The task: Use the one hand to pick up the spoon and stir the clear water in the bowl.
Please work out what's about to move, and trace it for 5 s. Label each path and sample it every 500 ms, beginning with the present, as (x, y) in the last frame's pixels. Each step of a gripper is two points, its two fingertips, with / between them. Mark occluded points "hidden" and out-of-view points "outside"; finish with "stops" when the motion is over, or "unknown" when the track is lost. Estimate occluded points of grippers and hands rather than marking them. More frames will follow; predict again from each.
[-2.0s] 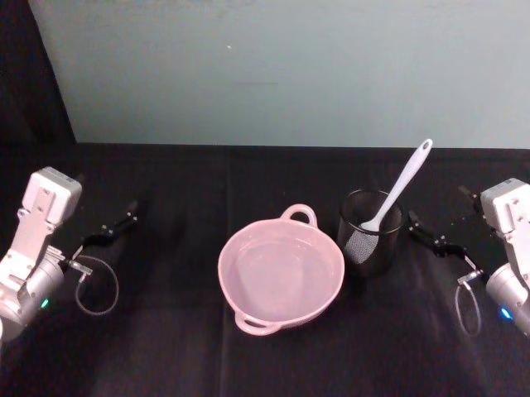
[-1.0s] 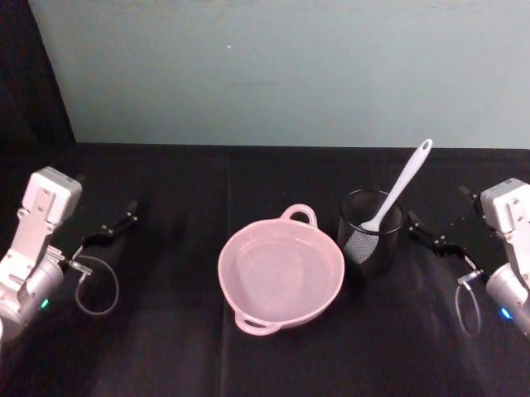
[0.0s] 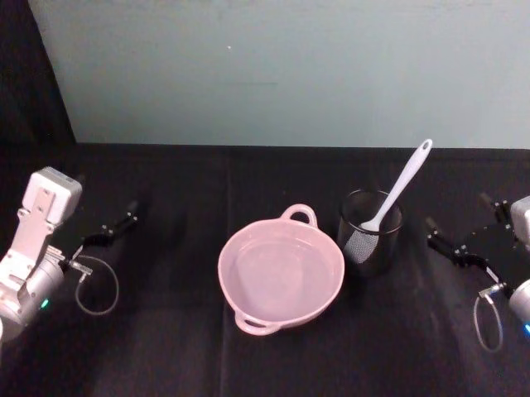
light grey silicone spatula: (388, 203) (388, 203) (388, 203) (388, 203) (388, 203) (386, 203) (388, 195) (394, 165) (392, 141) (376, 145) (360, 149)
robot's right gripper: (428, 210)/(479, 185) (425, 193)/(475, 180) (408, 170)/(444, 173) (401, 158)/(425, 168) (394, 152)/(413, 159) (398, 150)/(407, 153) (408, 145)/(412, 145) (406, 115)/(411, 113) (405, 81)/(410, 78) stops

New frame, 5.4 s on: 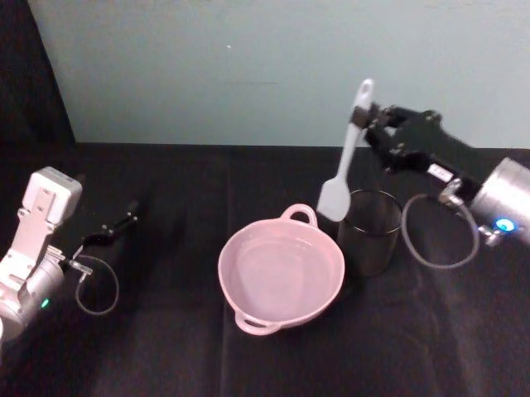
light grey silicone spatula: (347, 153) (308, 200) (275, 235) (263, 220) (298, 205) (289, 224) (259, 237) (274, 218) (304, 209) (283, 234) (258, 237)
robot's right gripper: (353, 101)/(359, 96) (295, 162)/(299, 157) (273, 191)/(277, 185) (260, 177)/(264, 172) (296, 164)/(301, 159) (284, 191)/(288, 185) (256, 196)/(261, 190) (273, 175)/(277, 170) (303, 168)/(308, 163) (279, 195)/(284, 190) (257, 196)/(261, 191)

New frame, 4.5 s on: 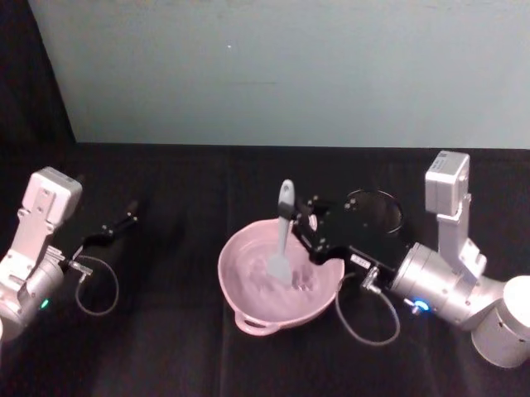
light grey silicone spatula: (283, 234) (258, 237) (273, 221) (302, 213) (280, 237) (264, 236) (279, 218) (306, 205) (293, 231) (262, 240) (272, 218)
robot's right gripper: (279, 195)/(284, 190) (257, 196)/(261, 191) (274, 176)/(279, 172) (304, 172)/(309, 167) (279, 201)/(284, 195) (256, 203)/(261, 197) (277, 172)/(282, 168) (308, 162)/(313, 158) (288, 193)/(293, 187) (258, 199)/(263, 194) (272, 174)/(277, 170)

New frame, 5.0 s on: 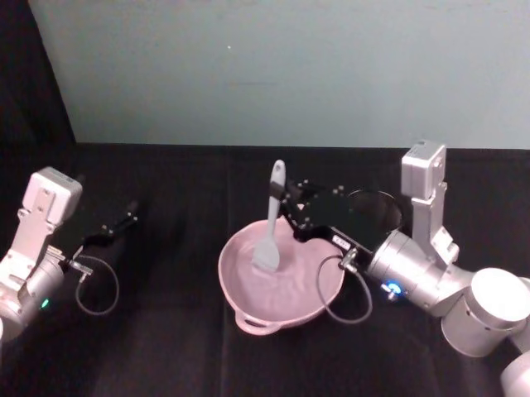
light grey silicone spatula: (272, 218) (297, 212) (280, 231) (258, 239) (284, 220) (301, 213) (271, 235) (258, 237) (284, 217) (287, 224) (266, 232)
robot's right gripper: (272, 174)/(277, 170) (302, 168)/(307, 163) (272, 200)/(277, 194) (249, 198)/(253, 192) (283, 168)/(288, 163) (296, 174)/(302, 168) (264, 207)/(269, 200) (245, 198)/(249, 192) (287, 168)/(292, 164) (295, 177)/(300, 173) (252, 204)/(257, 197)

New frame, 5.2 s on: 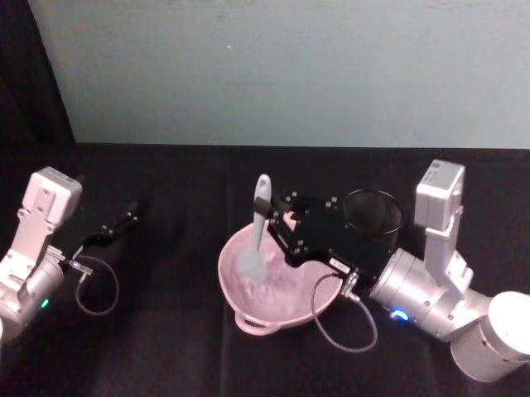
light grey silicone spatula: (258, 230) (287, 175) (364, 129) (380, 151) (376, 182) (377, 196) (380, 201) stops
robot's right gripper: (256, 190)/(261, 183) (289, 131)/(295, 124) (370, 80)/(377, 74) (385, 102)/(391, 98) (386, 128)/(390, 127) (388, 143)/(392, 142) (390, 149)/(398, 148) (387, 163)/(408, 161) (400, 170)/(431, 162) (422, 183)/(463, 165) (424, 197)/(469, 177)

